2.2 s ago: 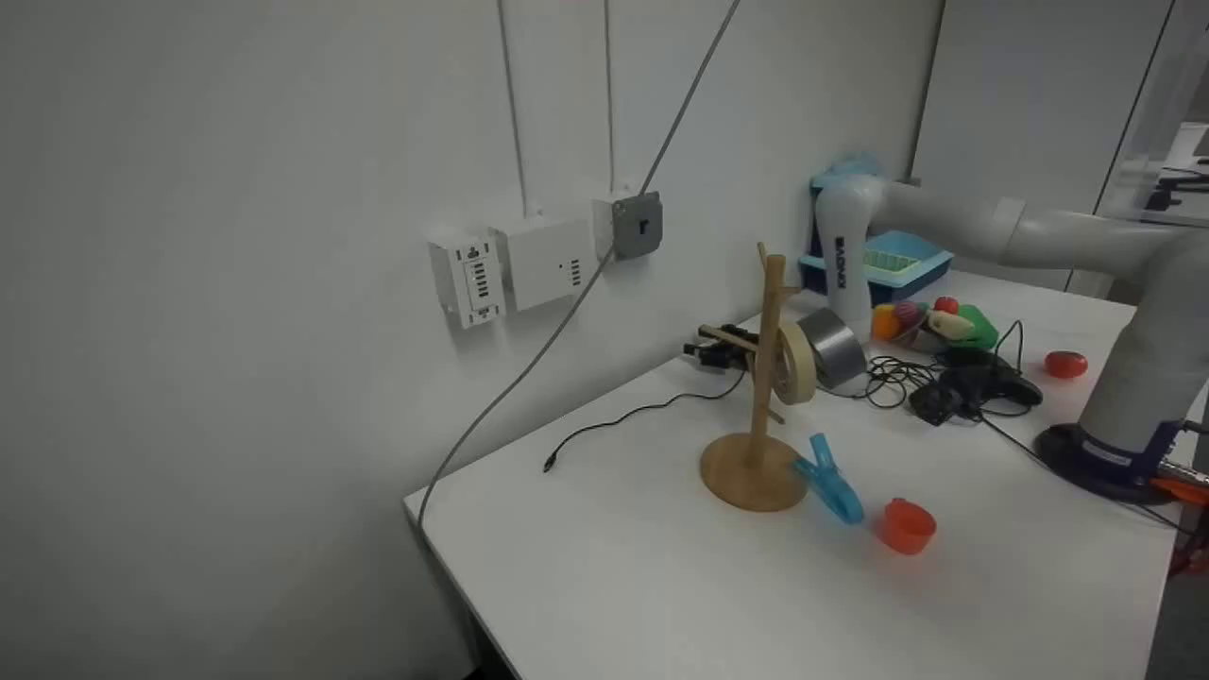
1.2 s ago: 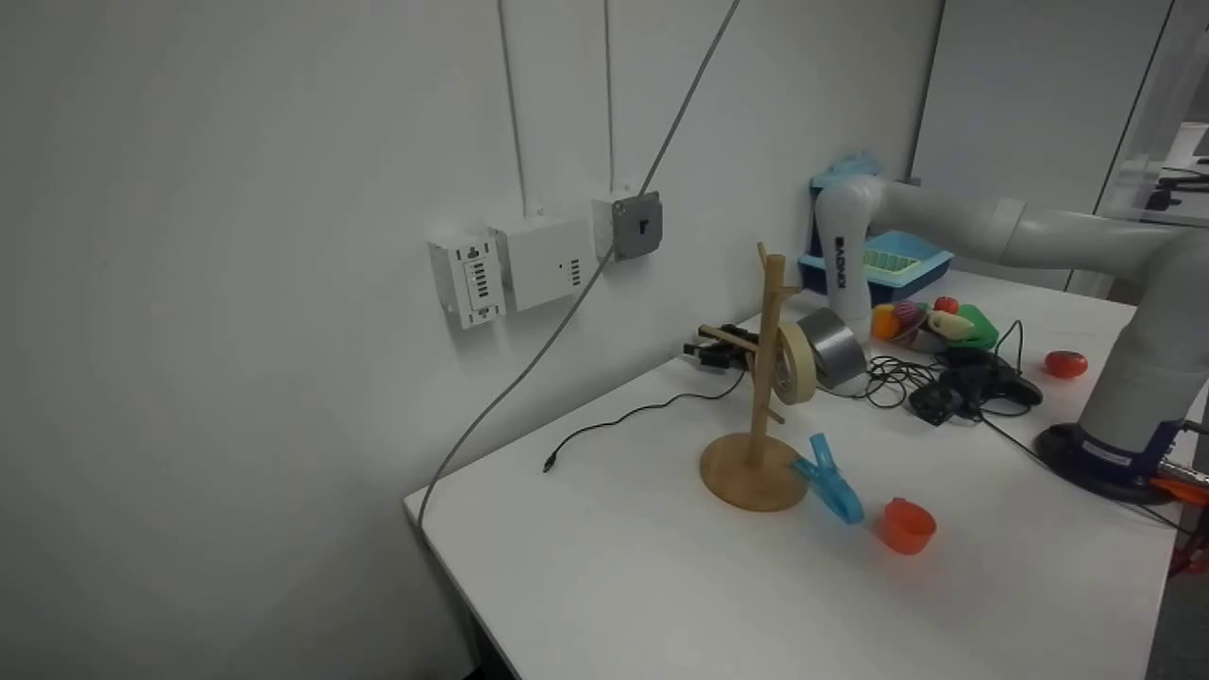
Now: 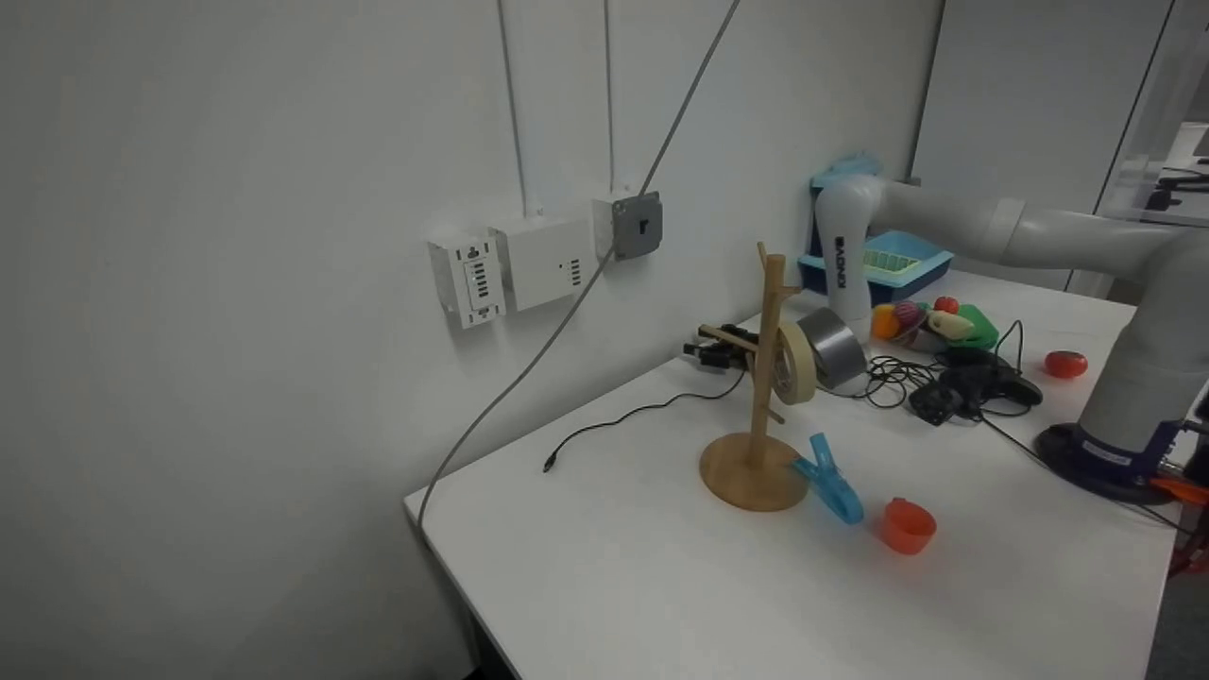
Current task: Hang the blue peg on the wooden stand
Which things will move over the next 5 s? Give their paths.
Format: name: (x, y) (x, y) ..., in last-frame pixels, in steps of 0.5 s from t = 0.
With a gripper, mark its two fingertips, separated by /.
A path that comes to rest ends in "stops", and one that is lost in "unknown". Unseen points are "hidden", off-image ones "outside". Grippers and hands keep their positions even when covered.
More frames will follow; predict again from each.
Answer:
gripper: outside (1177, 369)/(1082, 411) (1159, 352)/(1065, 389) (1147, 396)/(1053, 435) (1085, 424)/(996, 458) (1023, 422)/(943, 452) (1002, 416)/(922, 447) (1003, 423)/(923, 453) (974, 439)/(898, 462) (948, 448)/(878, 465) (912, 449)/(848, 469)

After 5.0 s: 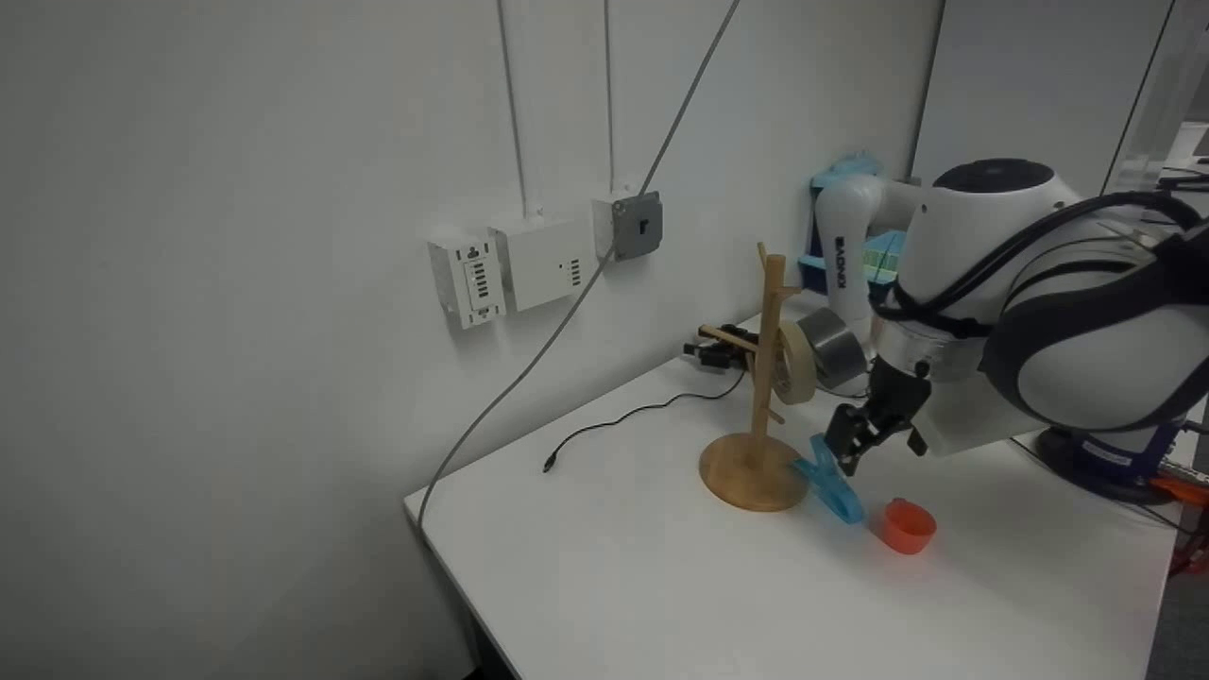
blue peg: (829, 482) (829, 482) (829, 482) (829, 482) (829, 482) (829, 482) (828, 483) (830, 482) (838, 478) (845, 473) (858, 474)
grey duct tape roll: (829, 349) (829, 349) (829, 349) (828, 349) (820, 342) (814, 338) (808, 336) (806, 335) (808, 339) stops
gripper: (912, 449)/(848, 469) (894, 457)/(837, 481) (895, 460)/(837, 482) (880, 457)/(829, 482) (861, 448)/(819, 474) (850, 463)/(813, 488) (837, 479)/(818, 492) (836, 479)/(825, 487) (851, 476)/(839, 484) (854, 464)/(842, 472) (861, 474)/(848, 481)

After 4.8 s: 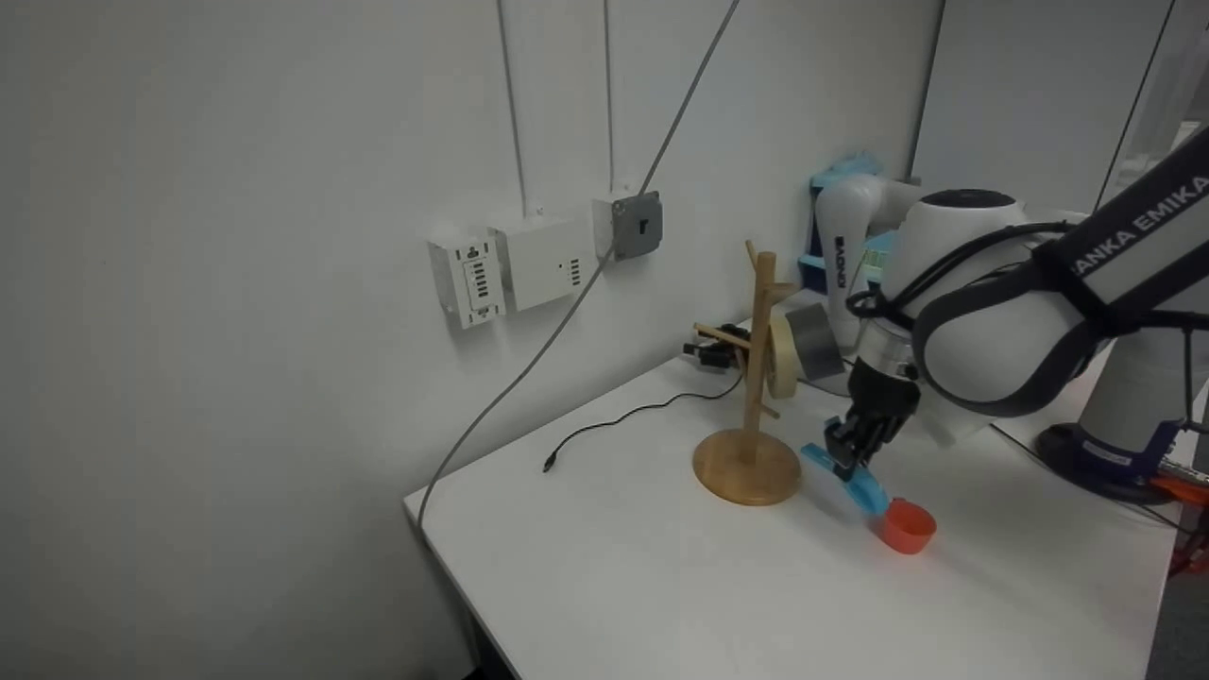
blue peg: (850, 470) (869, 478) (878, 453) (886, 419) (892, 389) (893, 391) (889, 352) (882, 303) (869, 266) (853, 233) (836, 237)
gripper: (856, 468)/(844, 475) (874, 479)/(861, 487) (886, 447)/(873, 456) (894, 414)/(882, 422) (901, 386)/(888, 393) (904, 389)/(891, 395) (896, 358)/(883, 363) (895, 311)/(886, 312) (887, 273)/(881, 272) (862, 250)/(858, 246) (844, 239)/(843, 233)

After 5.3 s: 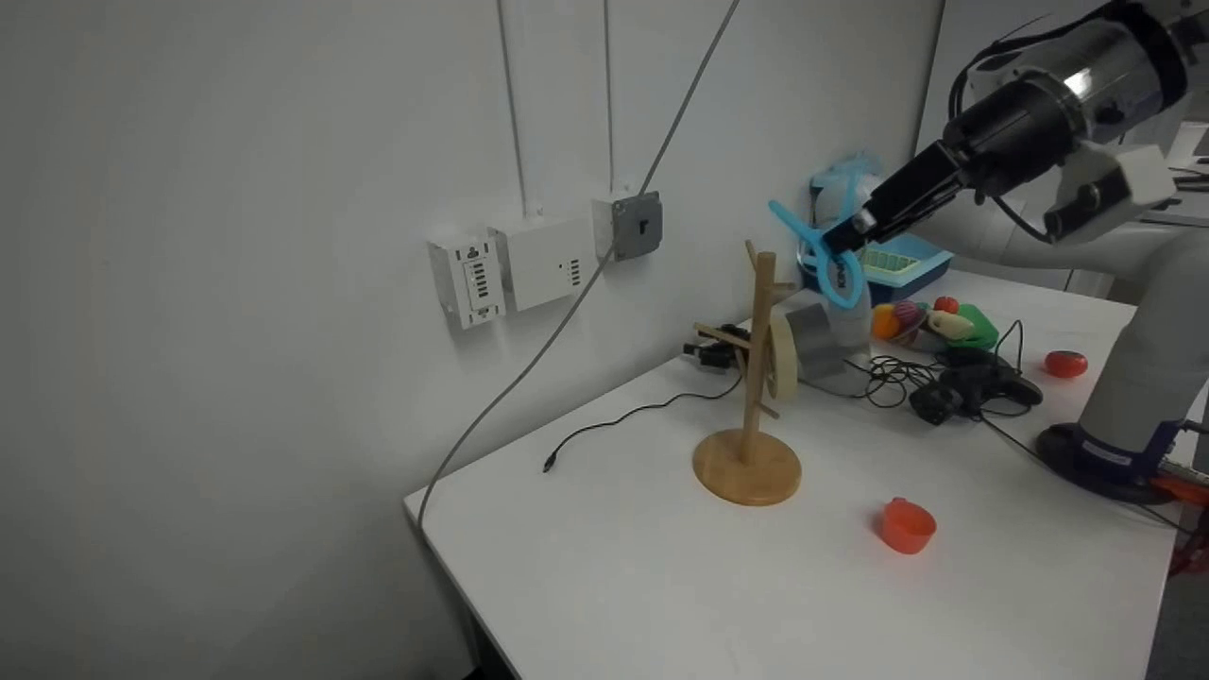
blue peg: (827, 244) (809, 248) (793, 252) (788, 255) (785, 257) (783, 257) (778, 259) (773, 262) (773, 260) (772, 258) (770, 297)
gripper: (832, 259)/(833, 253) (813, 267)/(813, 262) (799, 264)/(797, 259) (791, 268)/(789, 263) (799, 272)/(797, 267) (795, 268)/(793, 263) (783, 275)/(781, 271) stops

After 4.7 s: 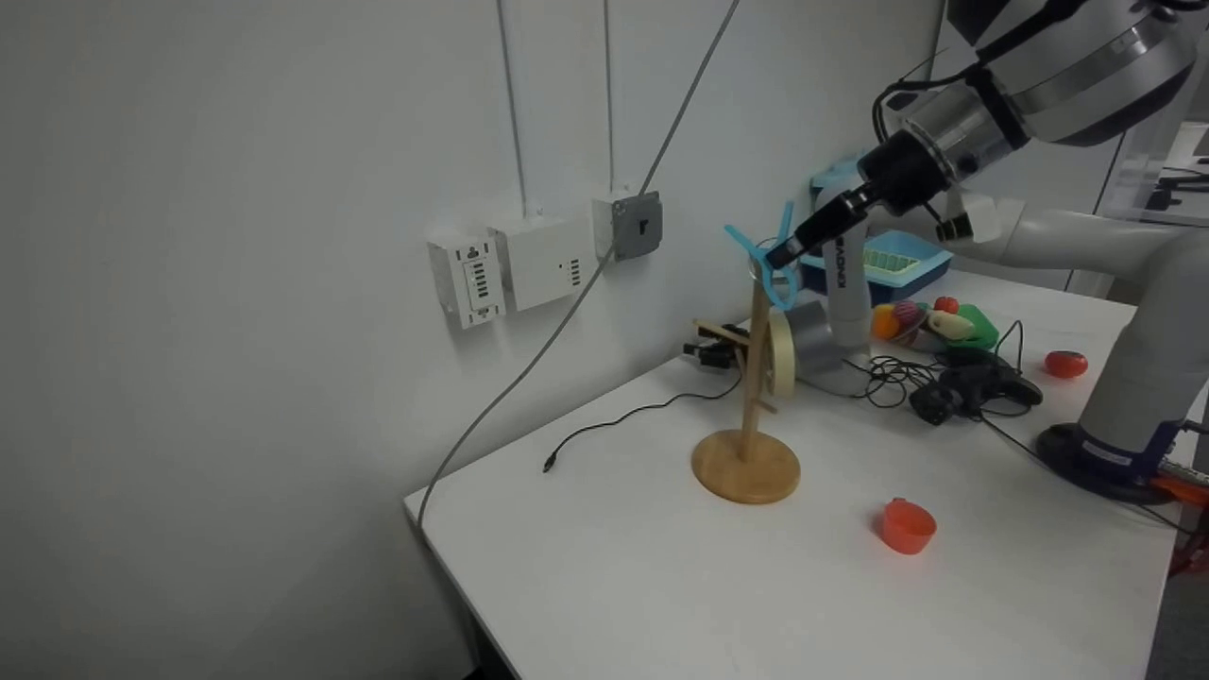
blue peg: (771, 257) (770, 326) (793, 317) stops
gripper: (776, 267)/(774, 268) (781, 271)/(775, 275) (788, 270)/(780, 276) (815, 276)/(802, 284) (857, 274)/(844, 282) (903, 272)/(897, 286) (954, 282)/(957, 302) stops

